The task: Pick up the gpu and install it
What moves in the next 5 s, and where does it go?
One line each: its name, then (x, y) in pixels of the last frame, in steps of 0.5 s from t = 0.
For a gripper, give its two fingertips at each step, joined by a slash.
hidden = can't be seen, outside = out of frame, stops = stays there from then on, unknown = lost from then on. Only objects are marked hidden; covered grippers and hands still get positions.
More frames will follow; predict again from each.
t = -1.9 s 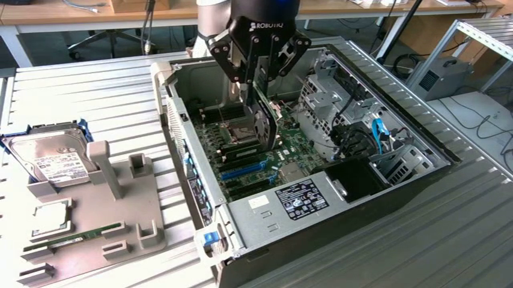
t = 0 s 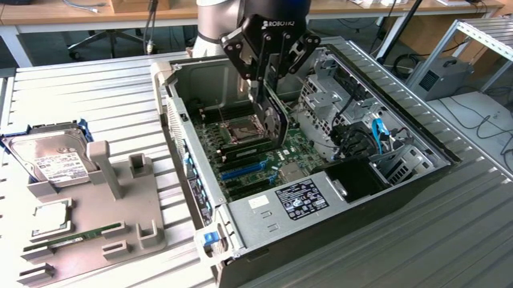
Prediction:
graphics card with black fan: (267, 110) (269, 110) (271, 109) (273, 108) (275, 107) (276, 106) (275, 105) (275, 105) (277, 106) stops
gripper: (269, 97)/(259, 98) (271, 96)/(261, 98) (273, 96)/(264, 97) (275, 95)/(266, 97) (278, 94)/(268, 96) (277, 93)/(268, 95) (276, 93)/(267, 94) (277, 93)/(267, 95) (278, 93)/(269, 95) (280, 93)/(271, 94) (282, 92)/(273, 94)

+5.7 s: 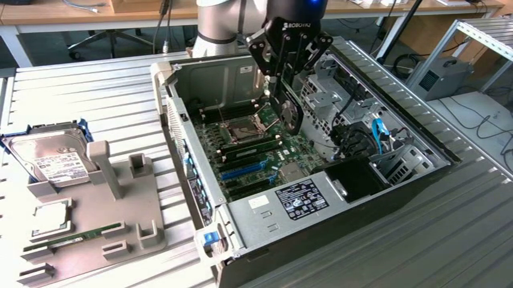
gripper: (285, 91)/(276, 93) (287, 90)/(278, 92) (289, 90)/(280, 91) (291, 89)/(282, 90) (293, 88)/(284, 89) (292, 87)/(284, 88) (292, 85)/(283, 87) (290, 85)/(282, 86) (289, 85)/(281, 86) (287, 82)/(278, 83) (287, 82)/(278, 83)

